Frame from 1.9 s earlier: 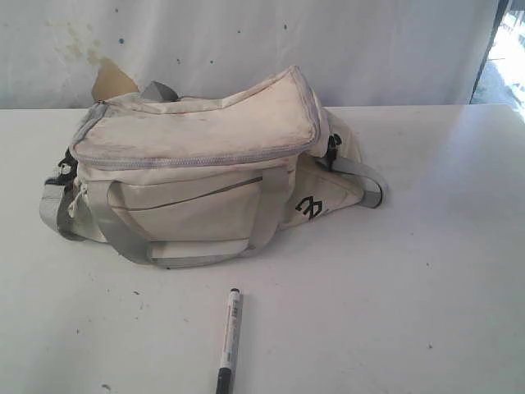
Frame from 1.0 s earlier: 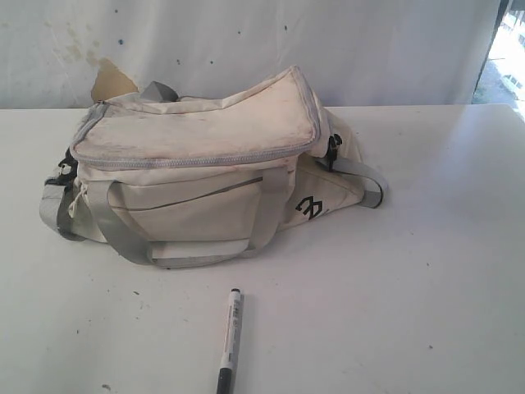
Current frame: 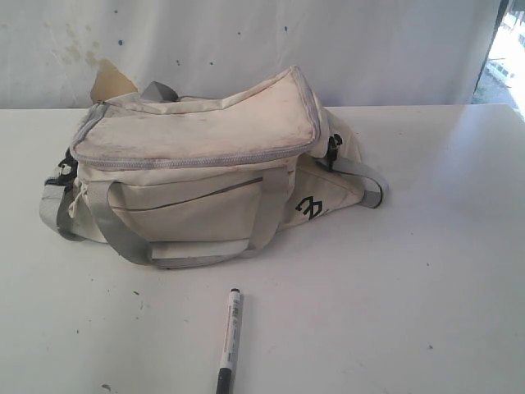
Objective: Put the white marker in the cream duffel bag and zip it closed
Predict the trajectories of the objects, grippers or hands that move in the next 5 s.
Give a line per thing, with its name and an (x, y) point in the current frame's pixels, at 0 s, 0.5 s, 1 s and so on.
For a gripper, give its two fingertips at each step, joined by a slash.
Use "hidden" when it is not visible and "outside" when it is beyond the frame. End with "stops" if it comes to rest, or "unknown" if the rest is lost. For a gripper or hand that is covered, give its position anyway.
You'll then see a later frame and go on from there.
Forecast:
cream duffel bag: (208, 172) (208, 172) (208, 172) (208, 172) (208, 172) (208, 174) (220, 174) (235, 175) stops
robot's left gripper: outside outside outside outside/(42, 106) (20, 126)/(84, 124) (77, 144)/(129, 134) (114, 140)/(116, 139) (134, 133)/(137, 131) (85, 130)/(129, 109) (107, 120)/(127, 87) (131, 133)/(138, 95)
robot's right gripper: outside outside (475, 115)/(504, 122) (362, 117)/(408, 131) (319, 104)/(360, 116) (304, 131)/(345, 137) (317, 137)/(320, 137) (343, 124)/(347, 124) (330, 108)/(358, 114) (327, 111)/(355, 116) (327, 113)/(356, 118)

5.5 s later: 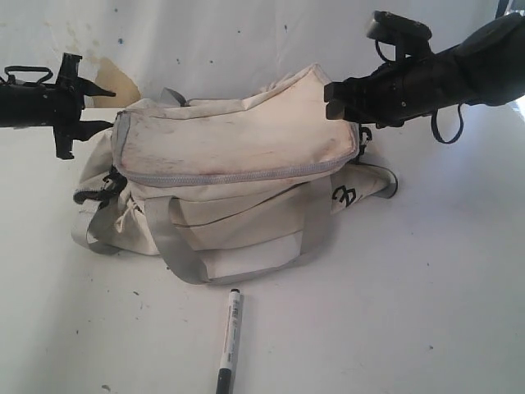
cream duffel bag: (233, 178) (233, 178) (233, 178) (233, 178) (233, 178) (233, 178) (233, 178) (233, 179) (232, 181) (227, 185) (226, 187)
robot's left gripper: (113, 123)/(117, 90) (116, 131)/(121, 97) (100, 119)/(119, 109) (102, 119)/(120, 131) (119, 126)/(139, 139) (115, 129)/(133, 149) (123, 119)/(141, 138) (125, 141)/(127, 145) (105, 114)/(108, 117) (100, 121)/(104, 122) (107, 123)/(110, 123)
robot's right gripper: (327, 113)/(356, 118) (328, 113)/(356, 118) (326, 121)/(354, 126) (328, 119)/(356, 123) (328, 118)/(357, 123) (328, 118)/(357, 123) (328, 118)/(357, 123) (329, 119)/(356, 123) (329, 119)/(356, 122) (331, 106)/(358, 108) (251, 89)/(276, 91)

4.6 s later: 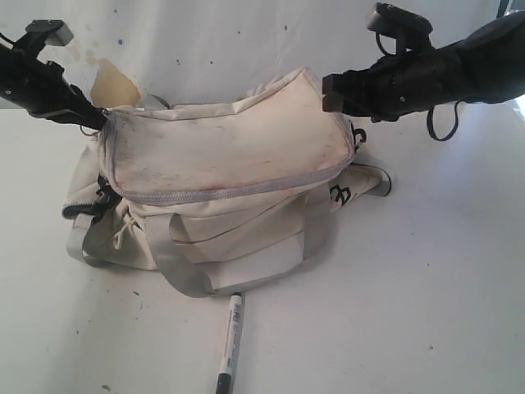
cream duffel bag: (226, 185) (226, 187) (226, 189) (226, 189) (226, 190) (226, 190) (225, 190) (222, 192) (219, 194) stops
white marker: (230, 346) (232, 348) (234, 351) (237, 353) stops
robot's left gripper: (103, 124)/(106, 125) (112, 118)/(115, 118) (123, 110)/(126, 110) (122, 102)/(123, 104) (122, 101)/(124, 103) (122, 102)/(124, 103) (120, 105)/(122, 107) (118, 109)/(120, 111) (129, 115)/(131, 117) (121, 130)/(123, 132) (103, 127)/(106, 124)
robot's right gripper: (321, 106)/(347, 111) (237, 91)/(261, 90) (180, 103)/(199, 87) (153, 120)/(172, 100) (149, 119)/(173, 103) (162, 82)/(184, 106) (156, 109)/(179, 94) (132, 134)/(151, 107) (126, 139)/(139, 120) (145, 127)/(145, 127) (167, 126)/(167, 126)

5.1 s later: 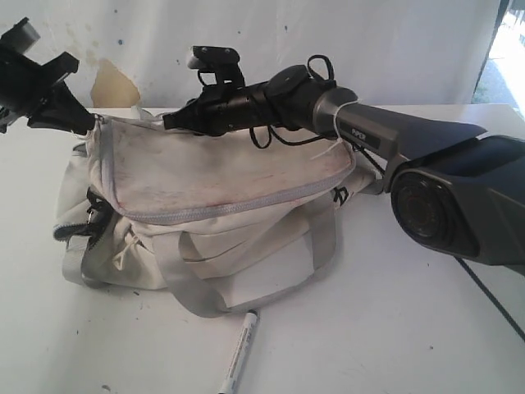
robot's left gripper: (94, 130)/(98, 127) (87, 135)/(91, 133) (93, 138)/(98, 136) (79, 149)/(84, 147) (82, 165)/(87, 163) (99, 187)/(104, 184) (102, 210)/(106, 206) (116, 197)/(120, 193) (119, 226)/(124, 221) (132, 229)/(139, 222) (114, 241)/(147, 209)
robot's right gripper: (173, 123)/(173, 123) (151, 125)/(163, 117) (117, 134)/(144, 109) (120, 152)/(144, 125) (123, 142)/(133, 131) (128, 136)/(128, 136) (130, 145)/(131, 145) (152, 145)/(152, 145) (157, 132)/(157, 131) (159, 127)/(159, 126) (144, 134)/(168, 120)

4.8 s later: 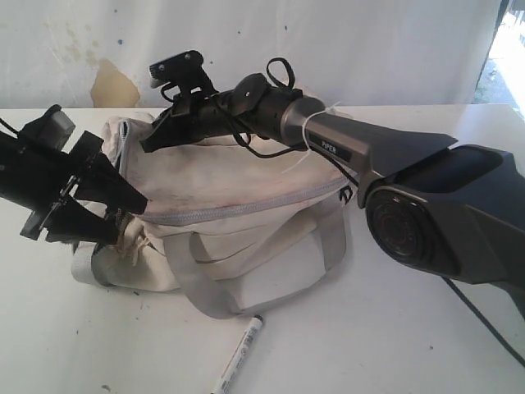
robot's left gripper: (121, 242)/(151, 209) (87, 207)/(119, 176) (74, 180)/(99, 158) (104, 168)/(121, 140) (98, 178)/(118, 154) (109, 185)/(128, 160) (118, 180)/(135, 156) (117, 185)/(134, 161) (135, 167)/(136, 164) (137, 159)/(139, 156) (137, 158)/(139, 155)
robot's right gripper: (154, 129)/(164, 124) (142, 134)/(169, 118) (186, 146)/(213, 134) (210, 168)/(222, 163) (179, 184)/(192, 178) (136, 186)/(149, 180) (107, 244)/(129, 235) (78, 256)/(133, 240) (80, 261)/(131, 246) (92, 244)/(142, 232) (102, 229)/(137, 223)

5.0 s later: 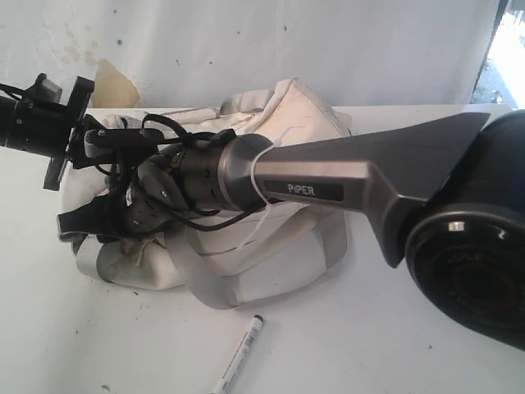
robot's left gripper: (137, 158)/(139, 155) (138, 158)/(139, 154) (137, 159)/(139, 155) (134, 167)/(136, 164) (134, 168)/(136, 165) (127, 169)/(128, 166) (123, 178)/(125, 175) (121, 181)/(123, 178) (120, 183)/(122, 180) (121, 182)/(123, 179) (99, 192)/(121, 170)
robot's right gripper: (102, 229)/(137, 223) (113, 214)/(146, 210) (123, 213)/(145, 209) (146, 224)/(147, 224) (156, 228)/(157, 228) (130, 242)/(131, 242) (189, 224)/(190, 223) (282, 196)/(283, 195) (365, 165)/(366, 165) (359, 168)/(370, 166) (353, 170)/(380, 165)

